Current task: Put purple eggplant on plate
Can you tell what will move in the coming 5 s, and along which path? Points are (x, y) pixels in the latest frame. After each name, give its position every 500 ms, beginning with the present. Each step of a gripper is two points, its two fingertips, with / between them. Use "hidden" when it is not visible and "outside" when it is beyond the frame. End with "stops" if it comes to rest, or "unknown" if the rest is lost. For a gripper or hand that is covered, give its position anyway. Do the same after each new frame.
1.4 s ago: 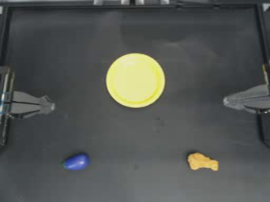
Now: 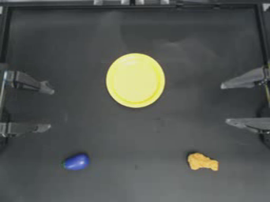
purple eggplant: (76, 162) (76, 162) (76, 162) (76, 162) (76, 162) (76, 162) (77, 162) (84, 142) (92, 121) (107, 100) (123, 83)
robot's left gripper: (53, 87)/(47, 124) (69, 110)/(63, 144) (76, 128)/(72, 160) (80, 146)/(76, 178) (86, 154)/(83, 185) (86, 157)/(83, 187) (87, 161)/(85, 190) (89, 165)/(88, 188) (100, 131)/(99, 155) (116, 91)/(116, 115) (135, 74)/(136, 96)

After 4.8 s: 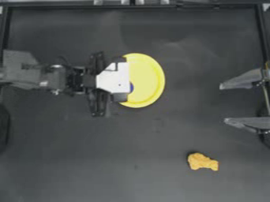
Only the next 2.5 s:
purple eggplant: (121, 88) (126, 75) (134, 75) (135, 77) (135, 81) (135, 82)
robot's left gripper: (131, 80)/(131, 102) (137, 68)/(138, 89) (142, 71)/(144, 91) (142, 74)/(143, 92) (143, 73)/(144, 94) (143, 71)/(144, 95)

